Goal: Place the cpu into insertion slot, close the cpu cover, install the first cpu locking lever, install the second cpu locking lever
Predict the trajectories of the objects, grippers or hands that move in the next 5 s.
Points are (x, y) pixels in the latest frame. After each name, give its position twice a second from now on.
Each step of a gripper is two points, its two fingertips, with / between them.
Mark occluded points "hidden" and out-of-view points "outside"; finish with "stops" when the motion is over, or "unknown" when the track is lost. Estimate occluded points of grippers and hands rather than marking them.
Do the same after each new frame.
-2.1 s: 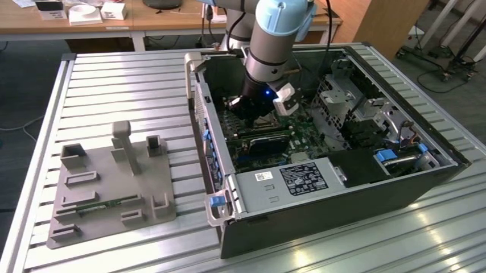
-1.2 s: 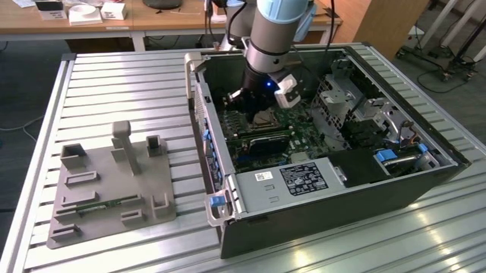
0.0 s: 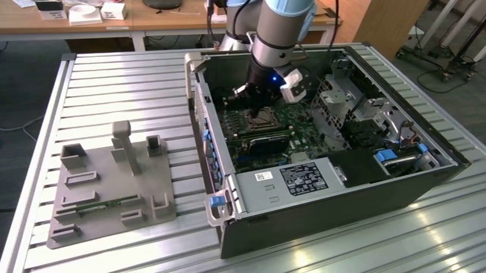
gripper: (254, 114)/(254, 114) (256, 114)/(256, 114) (258, 112)/(258, 112) (260, 111)/(260, 111) (264, 110)/(264, 110) (268, 109)/(268, 109) (270, 108)/(270, 108) (272, 110)/(272, 110) (273, 112)/(273, 112) (274, 115)/(274, 115) (274, 116)/(274, 116)

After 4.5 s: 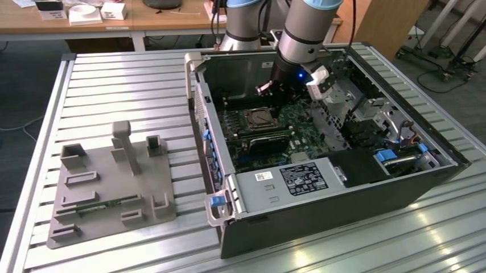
gripper: (274, 115)/(274, 115) (274, 116)/(274, 116) (272, 118)/(272, 118) (267, 119)/(267, 119) (262, 121)/(262, 121) (258, 124)/(258, 124) (254, 126)/(254, 126) stops

